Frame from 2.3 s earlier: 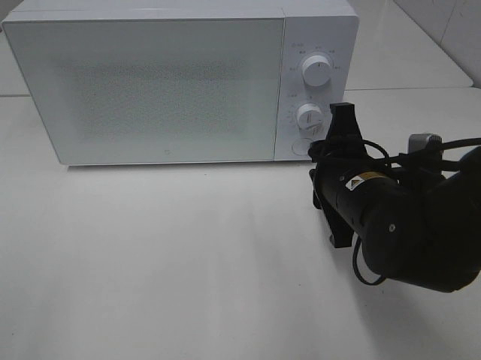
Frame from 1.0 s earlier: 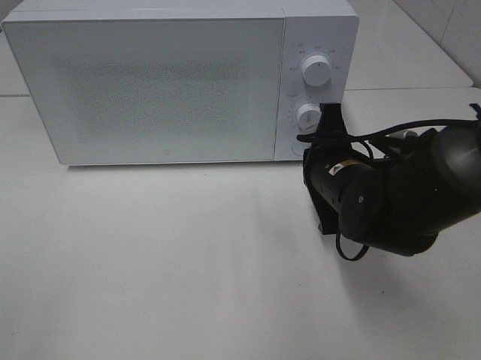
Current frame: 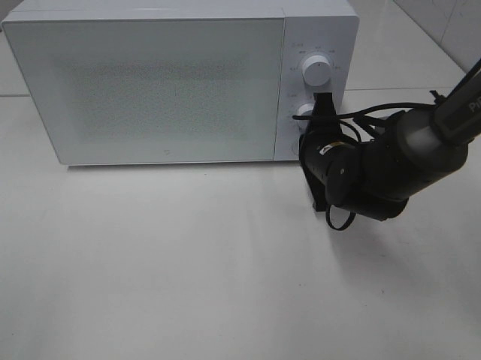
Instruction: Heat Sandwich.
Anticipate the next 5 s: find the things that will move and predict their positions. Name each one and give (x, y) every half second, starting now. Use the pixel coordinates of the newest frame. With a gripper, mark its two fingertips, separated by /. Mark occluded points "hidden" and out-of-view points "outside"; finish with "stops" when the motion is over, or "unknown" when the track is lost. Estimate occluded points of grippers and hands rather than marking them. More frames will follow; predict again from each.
white microwave door: (153, 92) (153, 92) (153, 92) (153, 92) (124, 119) (94, 147) (81, 154) stops
right gripper: (308, 138)/(308, 145) (305, 144)/(305, 151) (302, 143)/(302, 150) (301, 143)/(301, 149) (301, 142)/(301, 149) (303, 141)/(303, 148) (307, 137)/(307, 144) (295, 147)/(296, 153) (283, 157)/(285, 163) (290, 174)/(293, 180) (309, 196)/(313, 203)

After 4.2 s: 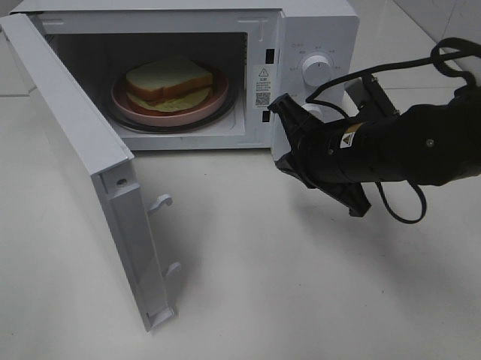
right gripper: (278, 160)/(281, 166) (297, 183)/(301, 190) (317, 205)/(321, 213) (333, 224)/(338, 232) (335, 229)/(340, 234) (337, 234)/(343, 237) (305, 213)/(312, 216) (265, 185)/(272, 188) (225, 158)/(233, 161) (197, 145)/(210, 150) (184, 127)/(190, 143)

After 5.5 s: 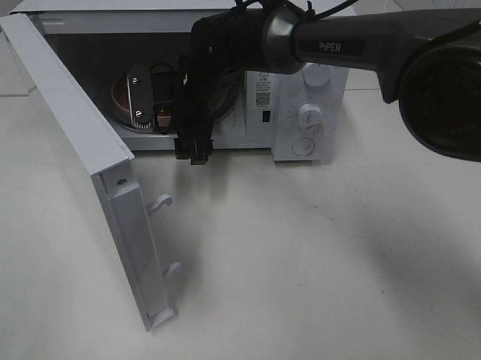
pink plate with sandwich: (170, 93) (175, 95) (179, 96) (183, 99) (179, 106) (175, 114) (170, 110) (170, 109) (189, 114) (218, 123) (253, 136)
right gripper: (183, 117)/(185, 146) (189, 120)/(190, 142) (195, 123)/(195, 138) (200, 127)/(200, 136) (203, 134)/(203, 144) (206, 142)/(206, 152) (206, 139)/(206, 149) (212, 138)/(213, 148) (237, 143)/(237, 153) (271, 157)/(270, 169) (310, 176)/(308, 189)

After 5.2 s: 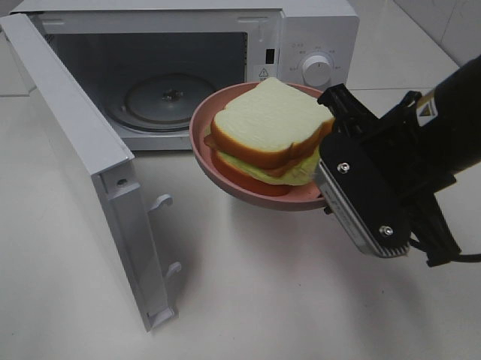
pink plate with sandwich: (271, 145) (324, 160) (382, 178) (434, 165) (467, 159) (479, 155) (479, 146) hidden hidden hidden (479, 195)
right gripper: (330, 187)/(328, 201) (386, 211)/(382, 225) (449, 236)/(442, 251) (479, 223)/(478, 238) outside outside outside outside (479, 161)/(479, 174) (474, 164)/(469, 177) (464, 177)/(455, 189)

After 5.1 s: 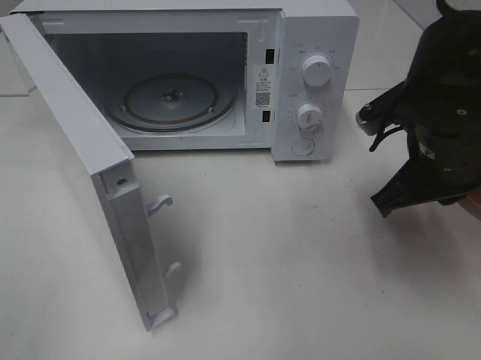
pink plate with sandwich: (479, 195) (479, 205) (479, 214) (479, 230) (479, 231) (478, 227) stops
right gripper: (461, 180)/(452, 191) (458, 192)/(448, 202) (455, 204)/(444, 214) (456, 228)/(443, 238) (454, 234)/(433, 247) (449, 221)/(417, 237) (443, 206)/(402, 222) (469, 194)/(421, 195) outside outside outside

